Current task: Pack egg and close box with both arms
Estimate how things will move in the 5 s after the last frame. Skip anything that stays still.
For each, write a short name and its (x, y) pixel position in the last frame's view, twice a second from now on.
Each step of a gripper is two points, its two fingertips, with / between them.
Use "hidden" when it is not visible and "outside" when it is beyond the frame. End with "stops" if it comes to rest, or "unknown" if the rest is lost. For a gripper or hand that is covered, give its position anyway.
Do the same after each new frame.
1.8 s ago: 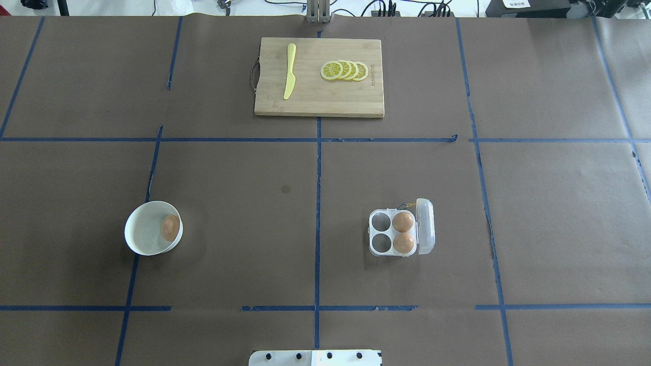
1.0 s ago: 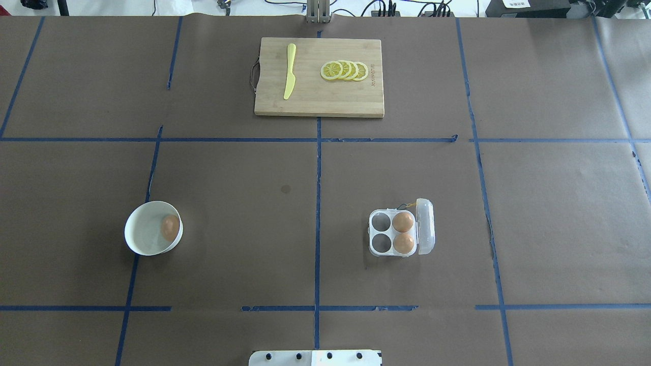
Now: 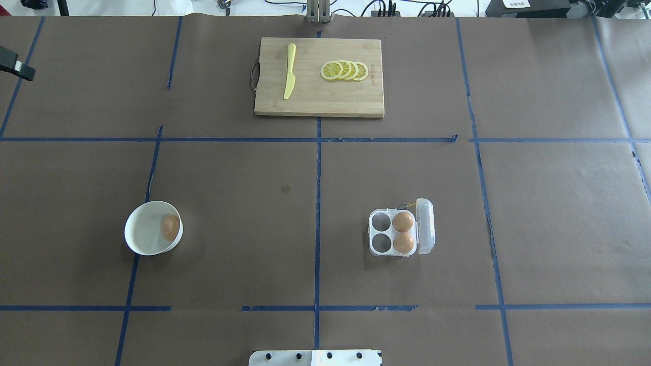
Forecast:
robot's left gripper: outside/(37, 80) (64, 155)/(107, 154) (104, 194)/(145, 190) (130, 212)/(164, 207) (140, 225)/(174, 220) (144, 226)/(177, 221) (144, 227)/(177, 223) (147, 234)/(179, 230) (149, 236)/(178, 232) (151, 236)/(177, 233) (155, 235)/(174, 232)

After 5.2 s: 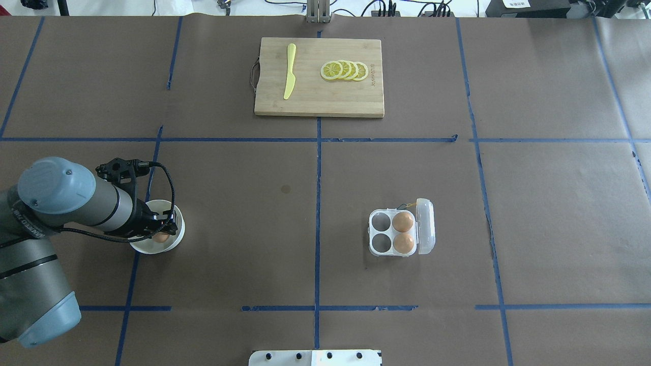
brown egg: (161, 235) (156, 227) (197, 195) (298, 191) (355, 208) (379, 208) (384, 210) (387, 211) (385, 216) stops
robot's left gripper: (154, 234)/(173, 231) (144, 228)/(164, 224) (193, 193)/(212, 188) (295, 199)/(313, 193) (350, 216)/(368, 213) (373, 213)/(392, 214) (377, 215)/(396, 216) (381, 213)/(401, 214) (373, 210)/(412, 212) (356, 190)/(396, 191) (298, 162)/(339, 167)
robot's right gripper: outside outside outside outside outside outside outside outside outside outside (613, 125)/(649, 132)

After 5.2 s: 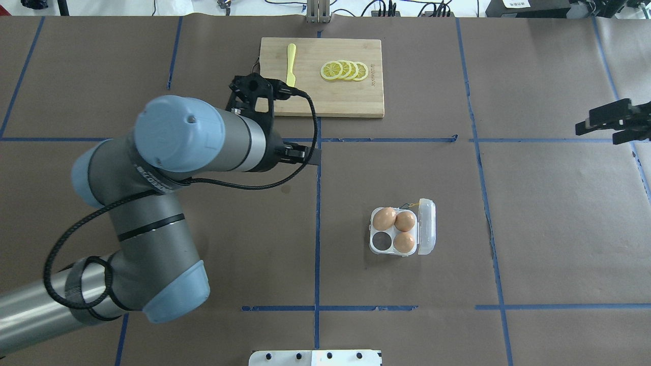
robot's left gripper: (265, 146)/(307, 153) (166, 87)/(213, 98) (125, 58)/(175, 71) (105, 50)/(156, 66) (83, 48)/(133, 66) (68, 74)/(115, 91) (3, 65)/(50, 85) outside outside outside outside
robot's right gripper: (573, 133)/(608, 142) (497, 174)/(526, 182) (473, 216)/(475, 216) (420, 230)/(420, 230) (342, 217)/(342, 217) (316, 201)/(328, 203) (354, 158)/(395, 163) (459, 124)/(502, 115) (613, 113)/outside outside outside

